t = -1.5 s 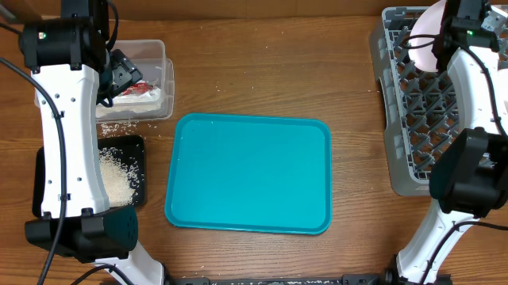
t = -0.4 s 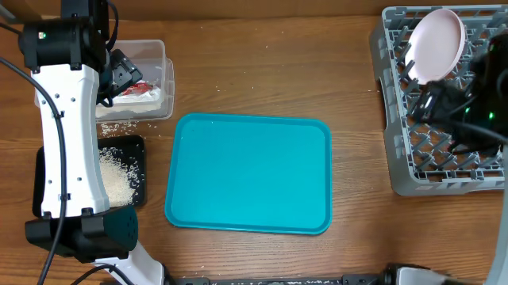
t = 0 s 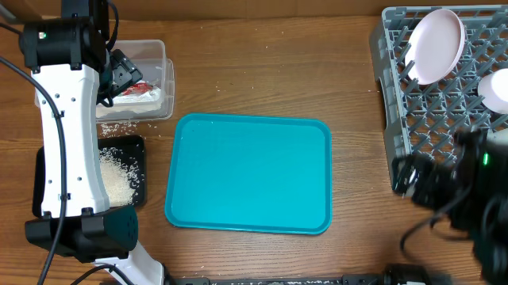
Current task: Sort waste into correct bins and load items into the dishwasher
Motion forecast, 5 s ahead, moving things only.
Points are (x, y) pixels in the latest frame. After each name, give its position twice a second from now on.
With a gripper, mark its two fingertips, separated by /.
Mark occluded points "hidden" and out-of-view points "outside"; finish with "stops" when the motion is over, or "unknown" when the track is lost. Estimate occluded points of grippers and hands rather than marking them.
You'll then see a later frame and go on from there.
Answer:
robot's right gripper: (393, 165)/(438, 179) (369, 189)/(408, 198) (363, 170)/(402, 169) (342, 169)/(378, 155) (347, 167)/(386, 154) (369, 160)/(410, 158) (376, 158)/(419, 160) stops

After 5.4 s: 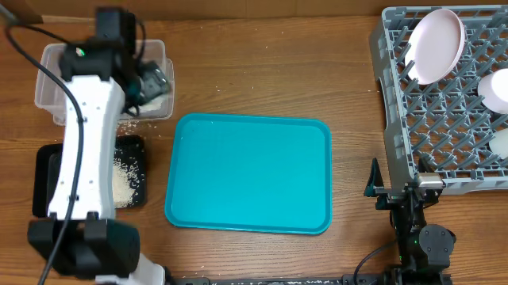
robot's left gripper: (119, 111)/(157, 89) (151, 159)/(184, 140) (162, 202)/(195, 190) (160, 184)/(196, 182) (152, 169)/(192, 173) (147, 165)/(189, 170) stops

